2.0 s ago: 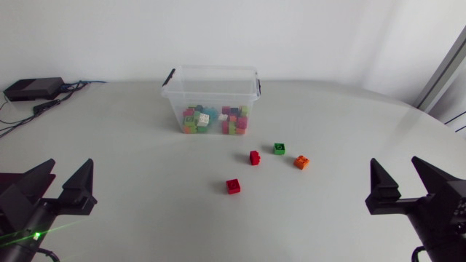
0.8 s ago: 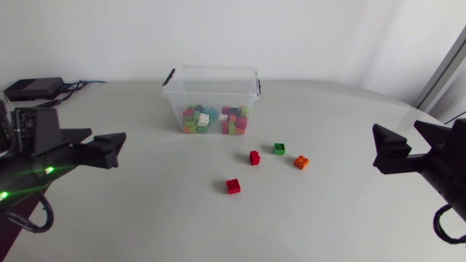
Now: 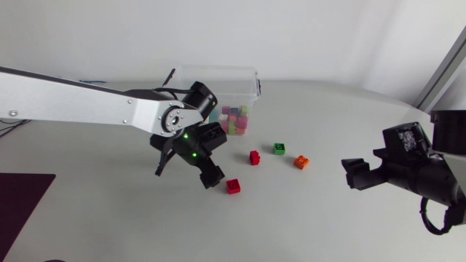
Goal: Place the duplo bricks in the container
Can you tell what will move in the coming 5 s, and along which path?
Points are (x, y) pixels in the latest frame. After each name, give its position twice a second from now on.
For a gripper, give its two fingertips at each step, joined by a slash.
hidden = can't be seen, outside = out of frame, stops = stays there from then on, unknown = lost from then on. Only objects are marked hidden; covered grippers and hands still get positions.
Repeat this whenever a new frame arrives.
red duplo brick: (233, 186) (233, 186) (233, 186) (234, 188) (232, 158) (228, 121) (225, 90) (216, 68) (229, 103) (233, 112) (233, 112)
orange duplo brick: (301, 162) (301, 162) (301, 162) (301, 162) (301, 162) (300, 162) (299, 163) (290, 147) (283, 122) (265, 102) (243, 83)
robot's left gripper: (204, 161)/(218, 184) (227, 172)/(235, 194) (233, 183)/(238, 199) (230, 187)/(233, 197) (225, 175)/(228, 184) (227, 120)/(232, 128) (221, 93)/(227, 99) (211, 67)/(218, 71) (205, 67)/(223, 75) (189, 70)/(210, 86) (190, 104)/(206, 127)
robot's right gripper: (338, 166)/(371, 156) (328, 167)/(352, 154) (327, 169)/(349, 155) (325, 169)/(347, 154) (302, 168)/(320, 156) (294, 172)/(309, 160) (295, 168)/(300, 164) (286, 154)/(292, 149) (281, 132)/(287, 126) (256, 101)/(264, 96) (239, 88)/(246, 84)

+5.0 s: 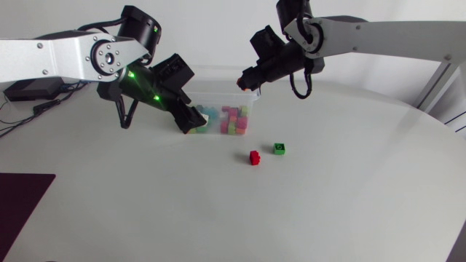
red duplo brick: (254, 158) (254, 158) (254, 158) (254, 158) (254, 158) (254, 158) (254, 158) (253, 154) (243, 127) (220, 84) (198, 70)
orange duplo brick: (243, 83) (234, 71) (228, 116) hidden hidden hidden hidden hidden hidden (234, 120) (234, 120)
robot's left gripper: (190, 104)/(206, 127) (188, 116)/(202, 140) (192, 119)/(204, 144) (228, 143)/(237, 169) (241, 147)/(249, 170) (248, 149)/(256, 168) (249, 151)/(256, 166) (251, 157)/(255, 165) (236, 124)/(241, 132) (209, 86)/(217, 92) (188, 67)/(197, 71)
robot's right gripper: (239, 88)/(246, 84) (229, 76)/(236, 72) (221, 77)/(239, 69) (266, 75)/(291, 66) (287, 108)/(310, 99) (294, 109)/(318, 99) (297, 112)/(321, 102) (299, 116)/(322, 105) (288, 137)/(312, 128) (272, 140)/(296, 136) (266, 149)/(290, 145)

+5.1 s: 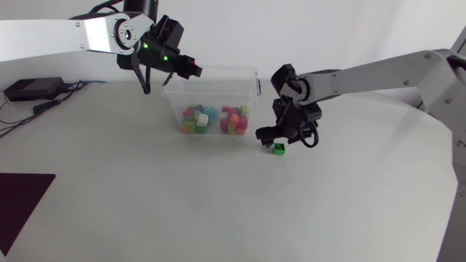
red duplo brick: (194, 68) hidden hidden hidden (201, 105) stops
green duplo brick: (279, 148) (279, 148) (279, 148) (285, 138) (273, 91) (253, 72) (234, 64) (224, 90) (220, 102) (217, 114) (216, 122)
robot's left gripper: (188, 70)/(196, 74) (190, 71)/(199, 74) (189, 69)/(197, 71) (187, 74)/(199, 77) (163, 52)/(191, 58) (132, 58)/(164, 68) (113, 68)/(146, 77) (104, 77)/(138, 88) (75, 84)/(112, 94) (44, 91)/(88, 100) (24, 97)/(73, 106)
robot's right gripper: (266, 149)/(290, 145) (270, 156)/(291, 153) (274, 152)/(284, 151) (280, 141)/(289, 141) (267, 95)/(277, 94) (245, 75)/(255, 74) (227, 66)/(236, 64) (207, 65)/(228, 60) (227, 35)/(258, 27) (283, 27)/(323, 17) (357, 36)/(408, 28)

